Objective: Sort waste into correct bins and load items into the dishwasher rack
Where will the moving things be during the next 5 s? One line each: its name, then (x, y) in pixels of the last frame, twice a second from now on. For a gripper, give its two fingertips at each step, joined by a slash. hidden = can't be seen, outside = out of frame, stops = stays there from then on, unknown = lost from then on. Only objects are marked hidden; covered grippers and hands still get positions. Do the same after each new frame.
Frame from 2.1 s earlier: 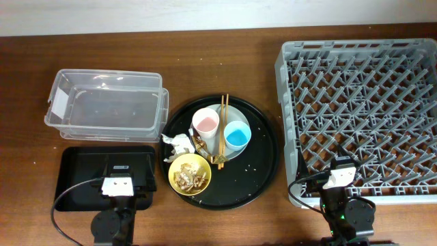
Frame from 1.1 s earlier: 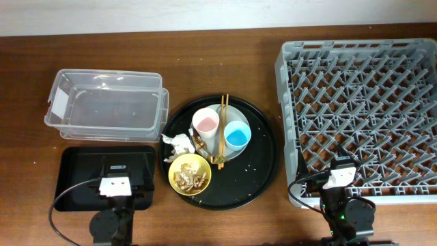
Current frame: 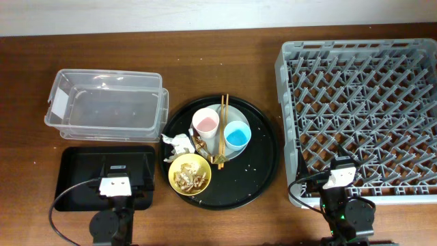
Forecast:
large crumpled white tissue: (178, 146) (178, 146) (178, 146) (178, 146) (178, 146) (178, 146) (178, 146) (177, 143) (176, 139) hidden (133, 117)
robot's left gripper: (106, 157)/(144, 155) (106, 153)/(145, 153) (128, 149)/(165, 160) (118, 146)/(158, 152) (138, 140)/(160, 136) (164, 147)/(187, 142) (170, 147)/(190, 142) (180, 145)/(181, 144) (178, 109)/(178, 109) (130, 98)/(130, 98) (116, 111)/(142, 102)

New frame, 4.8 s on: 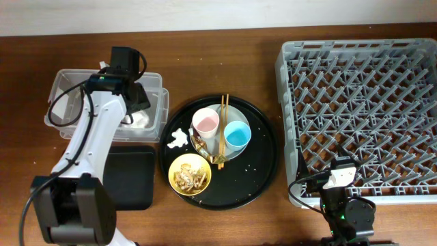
small crumpled white tissue: (178, 139) (178, 139) hidden hidden hidden hidden hidden hidden hidden hidden (144, 104)
robot's left gripper: (113, 111)/(137, 102) (148, 119)/(165, 114) (171, 142)/(182, 141) (170, 144)/(182, 143) (170, 143)/(181, 142) (169, 141)/(183, 139) (172, 141)/(183, 139) (176, 128)/(178, 128) (147, 101)/(148, 101) (129, 112)/(148, 106) (155, 124)/(169, 120)

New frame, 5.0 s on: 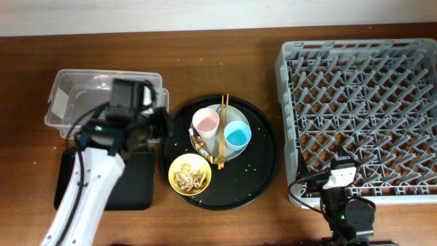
gold snack wrapper: (206, 149) (206, 149) (206, 149) hidden hidden (206, 138) (171, 126) (127, 111) hidden (100, 114) (100, 114)
robot's left gripper: (155, 124)/(169, 120) (203, 146)/(217, 145) (206, 156)/(218, 150) (213, 165)/(222, 155) (218, 162)/(222, 157) (218, 159)/(218, 159) (205, 146)/(205, 146) (150, 123)/(150, 123) (123, 124)/(130, 101) (167, 137)/(180, 131) (204, 166)/(213, 166)

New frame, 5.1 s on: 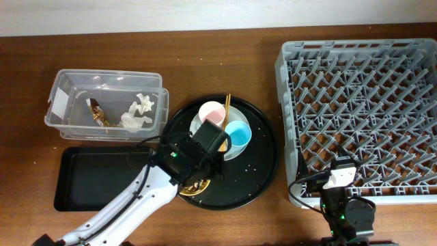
yellow bowl: (190, 174) (190, 174) (190, 174) (188, 173) (186, 172) (173, 170) (134, 168) (110, 162) (113, 155) (121, 151) (120, 148)
beige food scraps: (190, 178) (190, 178) (190, 178) (188, 177) (186, 175) (173, 174) (134, 172) (107, 168) (109, 168) (115, 175) (118, 173)
robot's left gripper: (207, 166)/(216, 166) (206, 171)/(215, 170) (207, 171)/(213, 171) (207, 169)/(211, 169) (206, 171)/(206, 171) (203, 167)/(203, 167) (152, 159)/(152, 159) (113, 153)/(113, 153) (111, 147)/(111, 147) (112, 143)/(112, 143) (111, 141)/(111, 141)

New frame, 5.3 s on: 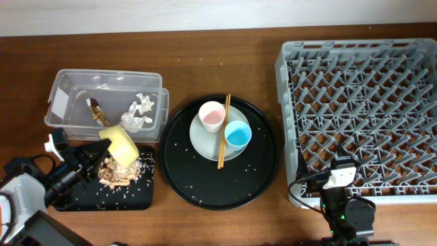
yellow bowl: (119, 146) (125, 151) (136, 156) (156, 160) (177, 162) (193, 167) (200, 173) (203, 176) stops
pink cup: (212, 116) (212, 116) (212, 116) (212, 116) (212, 116) (212, 116) (211, 116) (210, 116) (211, 116) (209, 115) (212, 94)
robot's left gripper: (110, 141)/(110, 141) (111, 142)/(111, 142) (121, 150)/(121, 150) (150, 147)/(150, 147) (190, 158)/(190, 158) (211, 164)/(211, 164) (207, 163)/(220, 162) (188, 112)/(202, 109) (194, 118)/(203, 117) (196, 115)/(196, 115) (196, 96)/(196, 96)
robot's right gripper: (301, 152)/(336, 146) (301, 152)/(336, 146) (301, 152)/(336, 146) (301, 152)/(336, 146) (301, 152)/(336, 146) (323, 153)/(363, 149) (328, 154)/(372, 148) (314, 168)/(355, 157) (314, 170)/(354, 159) (314, 169)/(354, 158) (292, 171)/(324, 149)

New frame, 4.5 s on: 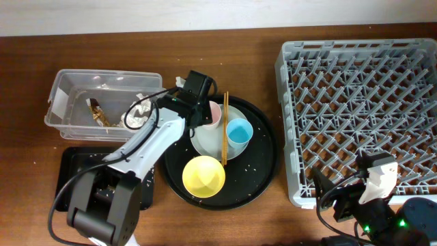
pink cup: (209, 115) (212, 94) (229, 115) (237, 124) (248, 126) (253, 125) (256, 114) (259, 101) (270, 94) (285, 91) (301, 87)
robot's left gripper: (196, 115)/(196, 115) (196, 96)/(196, 96) (210, 107)/(210, 107) (224, 116)/(224, 116) (237, 116)/(237, 116) (241, 114)/(241, 114) (240, 112)/(240, 112) (225, 97)/(231, 103) (191, 78)/(209, 81) stops
robot's right gripper: (314, 169)/(354, 158) (292, 171)/(324, 149) (267, 155)/(273, 134) (267, 161)/(272, 132) (265, 150)/(269, 122) (261, 150)/(262, 126) (260, 137)/(261, 118) (259, 124)/(264, 108) (293, 87)/(312, 81) (315, 79)/(335, 78) (304, 89)/(322, 88)

